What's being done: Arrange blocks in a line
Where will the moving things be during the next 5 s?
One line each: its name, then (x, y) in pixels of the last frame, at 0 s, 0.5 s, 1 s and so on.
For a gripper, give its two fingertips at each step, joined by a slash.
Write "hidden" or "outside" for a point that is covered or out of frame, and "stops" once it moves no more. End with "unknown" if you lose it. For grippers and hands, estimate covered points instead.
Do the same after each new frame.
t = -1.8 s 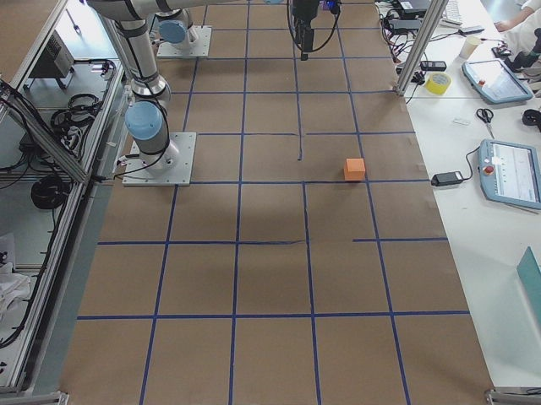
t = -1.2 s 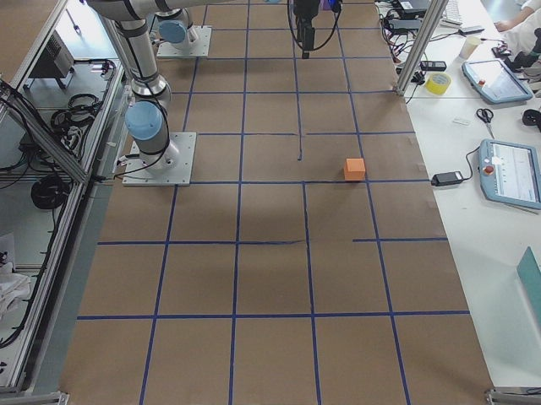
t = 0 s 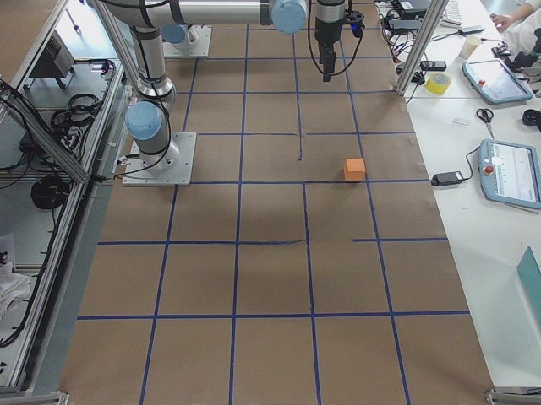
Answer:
orange block: (354, 170) (354, 170) (354, 170) (354, 170) (354, 170) (354, 169) (356, 162) (354, 142) (344, 102) (332, 82) (324, 75)
robot's right gripper: (323, 65)/(326, 81) (341, 96)/(344, 113) (349, 128)/(351, 146) (351, 151)/(354, 169) (352, 156)/(354, 174) (350, 161)/(352, 177) (350, 163)/(351, 174) (353, 140)/(355, 151) (342, 97)/(343, 106) (327, 77)/(326, 85) (320, 73)/(320, 81)

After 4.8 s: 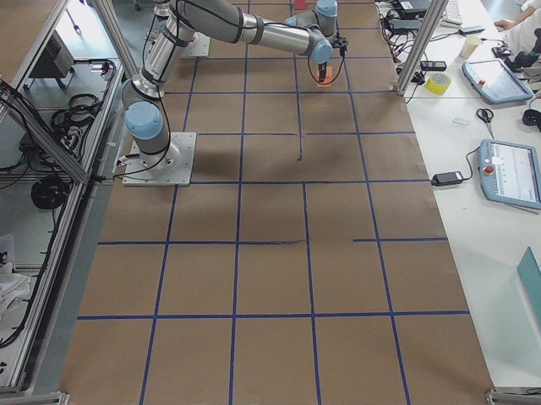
robot's left gripper: outside outside outside outside outside outside outside (304, 0)/(308, 11) (318, 34)/(321, 45) (321, 59)/(323, 71) (319, 71)/(321, 83)
robot's right gripper: (321, 73)/(322, 82) (318, 74)/(318, 82) (317, 74)/(318, 82) (316, 78)/(317, 86) (316, 78)/(318, 87) (321, 68)/(322, 82) (328, 73)/(329, 87) (331, 83)/(332, 97) (333, 89)/(335, 103) (335, 90)/(336, 105) (335, 80)/(336, 96)

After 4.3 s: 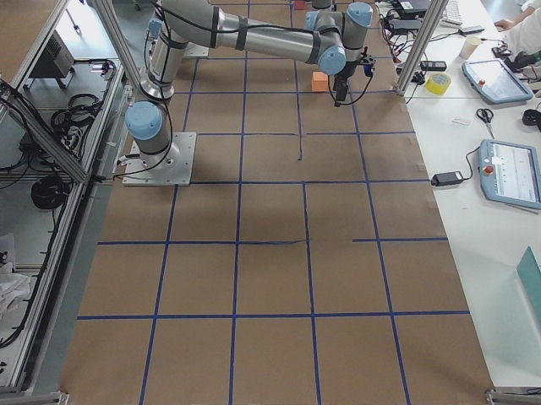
orange block: (320, 82) (320, 82) (320, 82) (319, 81) (319, 80) (319, 58) (319, 33) (319, 17) hidden hidden hidden
robot's left gripper: (320, 50)/(323, 61) (319, 66)/(322, 78) (320, 75)/(322, 87) (320, 79)/(322, 90) (320, 81)/(321, 88) (324, 63)/(326, 70) (326, 33)/(329, 39) (320, 10)/(321, 16) outside stops
robot's right gripper: (335, 91)/(337, 106) (335, 87)/(336, 102) (332, 67)/(333, 83) (323, 56)/(323, 71) (311, 56)/(311, 72) (298, 55)/(298, 70) stops

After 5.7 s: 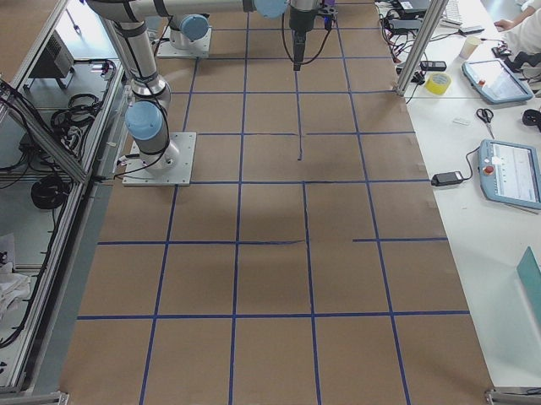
robot's left gripper: (313, 0)/(313, 5) (312, 4)/(313, 9) (312, 3)/(313, 8) (310, 0)/(311, 5) (311, 1)/(312, 5) (313, 2)/(313, 7) (312, 3)/(312, 8) (313, 4)/(313, 8) (313, 5)/(313, 9) outside/(313, 7) outside

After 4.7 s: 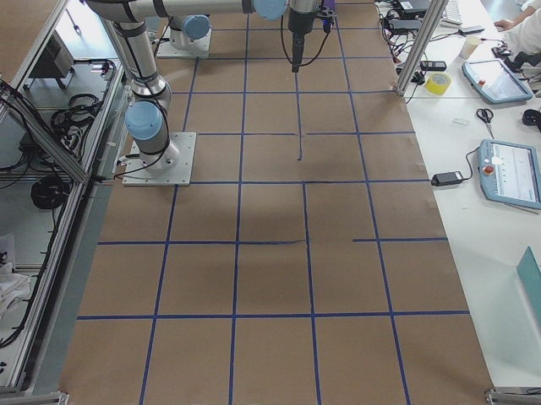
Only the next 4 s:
robot's left gripper: outside/(313, 3) outside outside outside outside stops

